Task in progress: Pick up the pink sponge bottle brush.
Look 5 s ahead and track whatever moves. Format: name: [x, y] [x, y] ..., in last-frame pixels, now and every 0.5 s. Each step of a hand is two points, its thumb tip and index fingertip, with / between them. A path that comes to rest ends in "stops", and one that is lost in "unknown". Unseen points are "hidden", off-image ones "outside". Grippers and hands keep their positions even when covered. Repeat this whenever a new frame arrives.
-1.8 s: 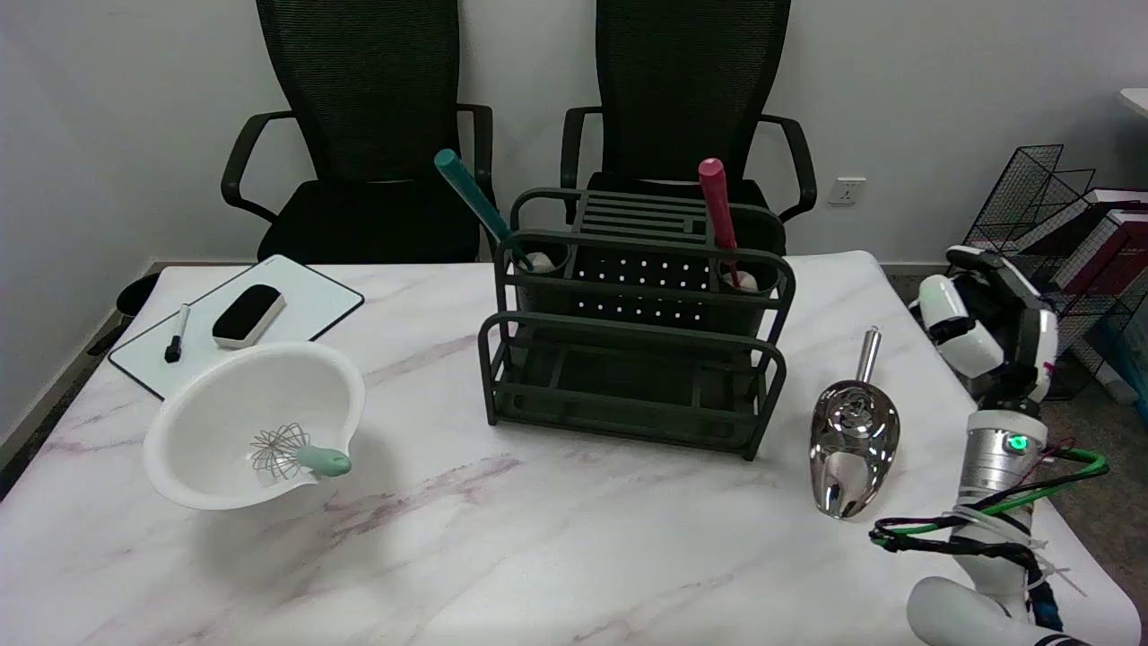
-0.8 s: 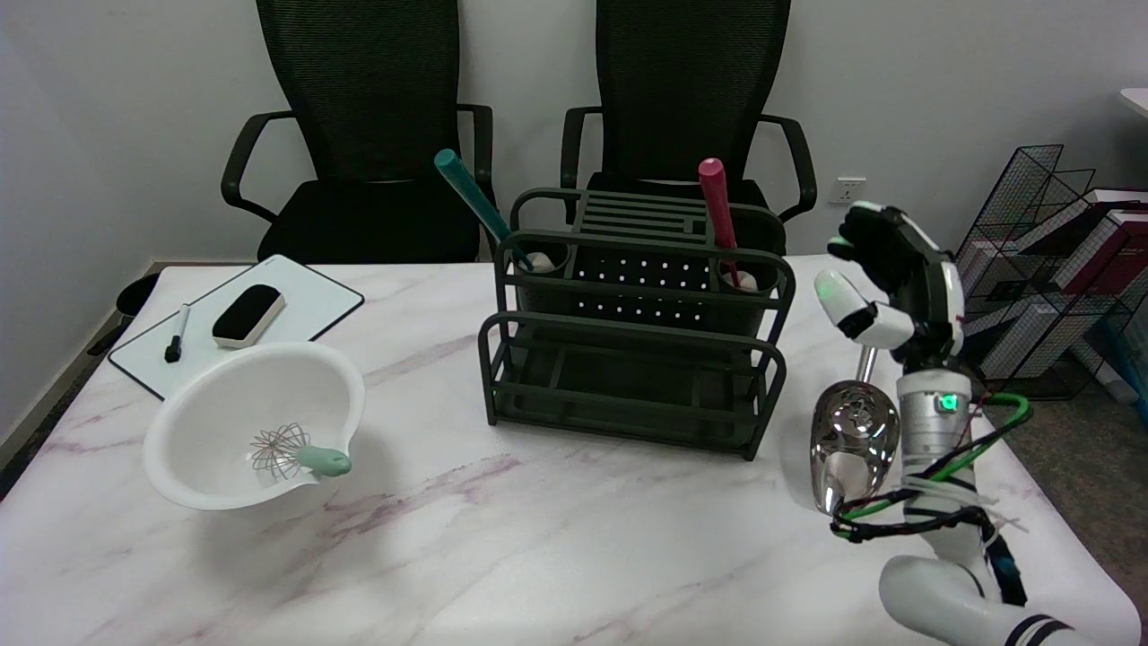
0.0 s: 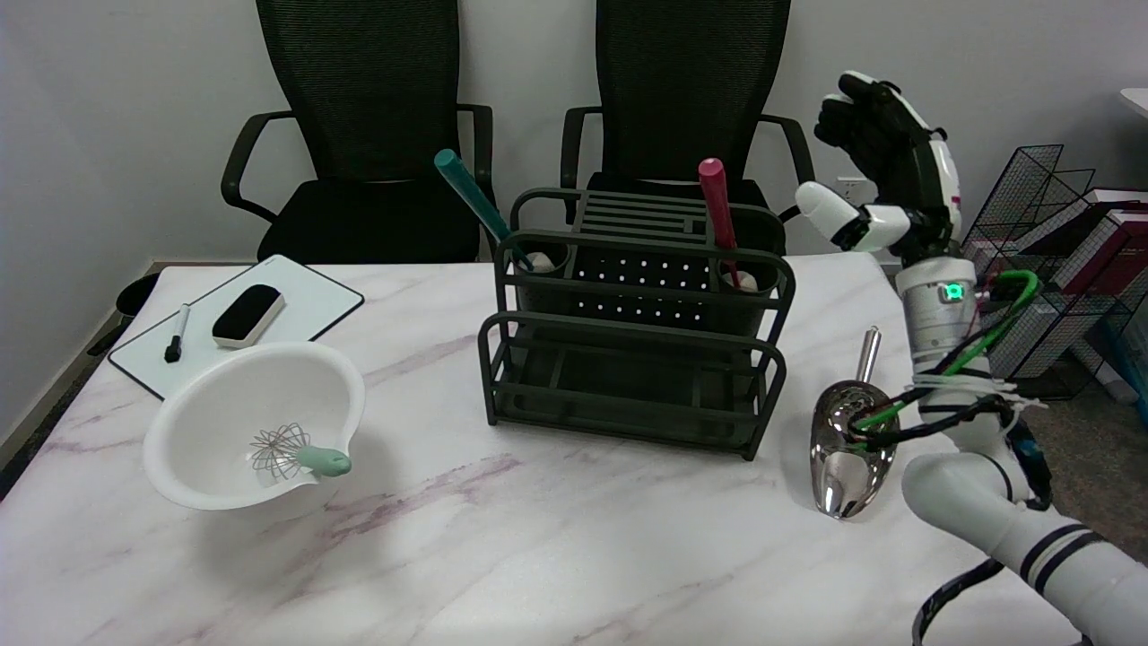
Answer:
five-fingered robot hand: [802, 188]/[841, 77] [759, 162]/[793, 50] [728, 145]/[758, 34] [722, 151]/[750, 42] [718, 168]/[742, 62] [705, 189]/[723, 86] [689, 203]/[701, 106] [674, 207]/[683, 120] [671, 203]/[679, 123] [674, 194]/[680, 122] [678, 190]/[683, 126]

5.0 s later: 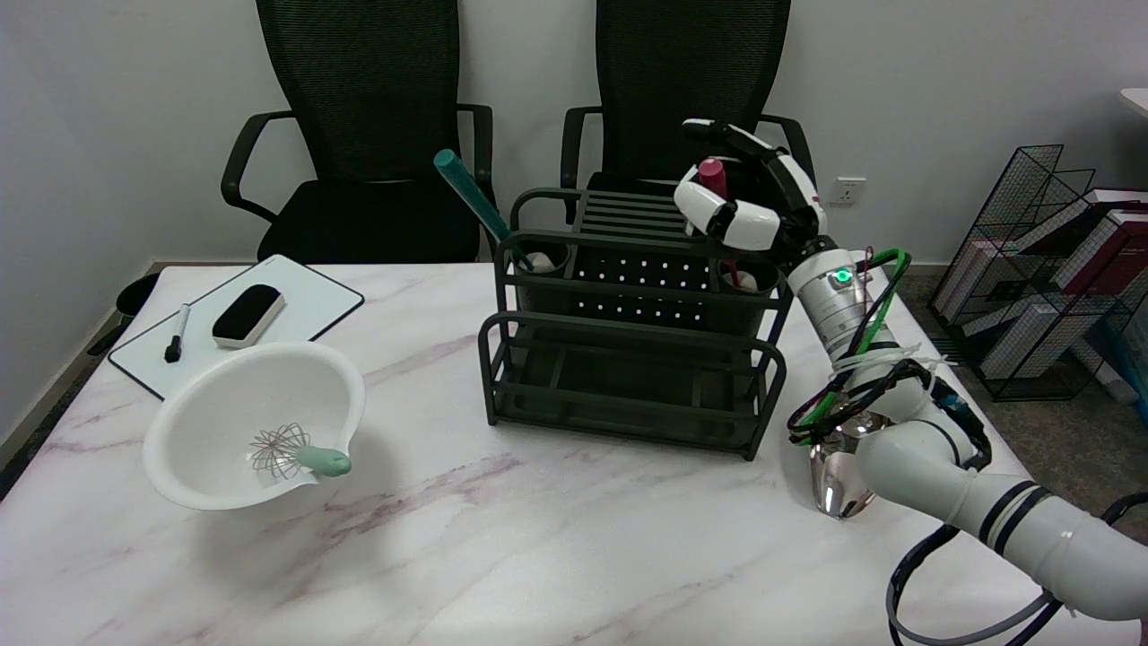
pink sponge bottle brush: [726, 237] [732, 235] [732, 233] [732, 228] [734, 221] [735, 215] [753, 206] [766, 210] [772, 209] [777, 192] [778, 185]
five-fingered robot hand: [678, 190]/[683, 126] [682, 187]/[678, 160] [681, 173]/[684, 161] [682, 159]/[688, 163] [687, 144]/[691, 165] [689, 133]/[694, 161] [722, 109]/[721, 150] [748, 108]/[742, 156] [768, 101]/[752, 155] [780, 77]/[755, 136] [782, 65]/[757, 126]

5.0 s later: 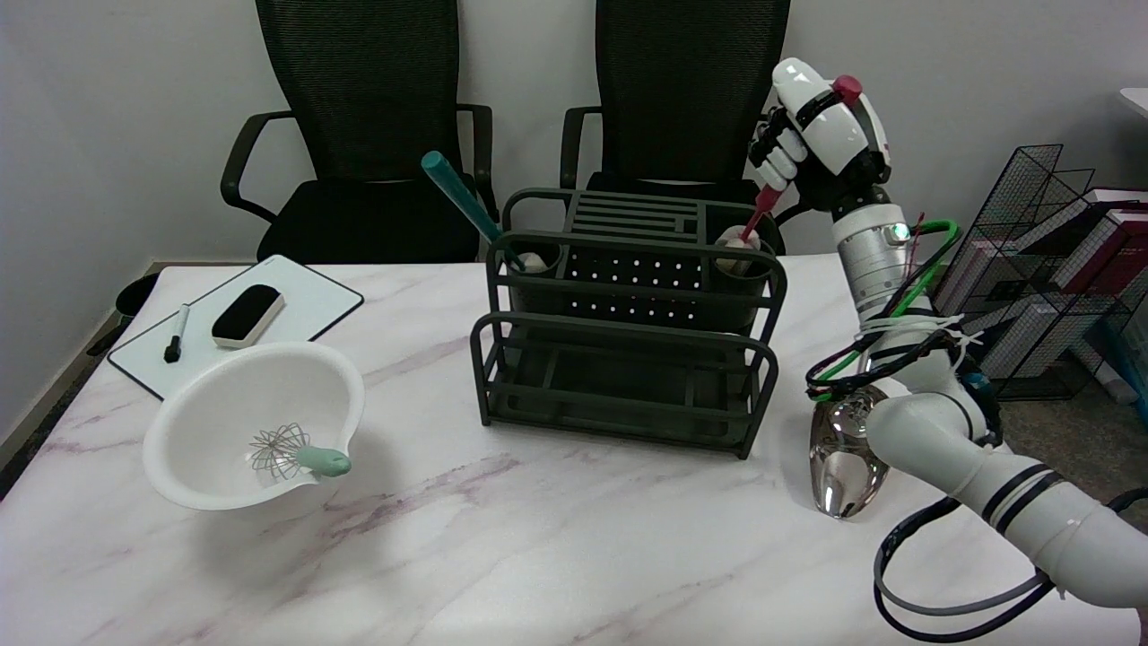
pink sponge bottle brush: [778, 185] [786, 187] [796, 182] [805, 178] [796, 163] [790, 157] [794, 158] [790, 152] [798, 132] [809, 109] [825, 92]
five-fingered robot hand: [782, 65]/[757, 126] [793, 70]/[764, 133] [804, 65]/[775, 130] [816, 61]/[786, 127] [806, 39]/[771, 114] [802, 31]/[765, 110] [805, 32]/[768, 111] [785, 28]/[762, 103] [793, 16]/[771, 76] [808, 3]/[783, 46] [844, 0]/[807, 31]

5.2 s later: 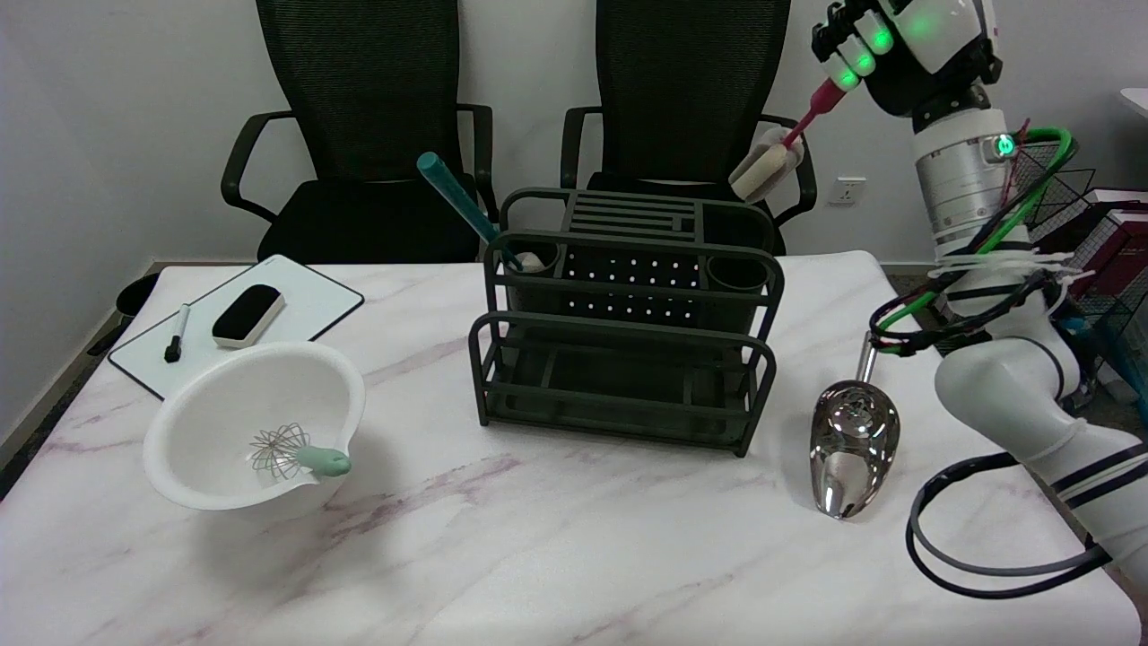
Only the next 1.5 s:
pink sponge bottle brush: [832, 86] [803, 123] [775, 160] [752, 190]
five-fingered robot hand: [861, 0]/[818, 27] [846, 17]/[788, 68] [832, 35]/[758, 109] [820, 48]/[734, 142]

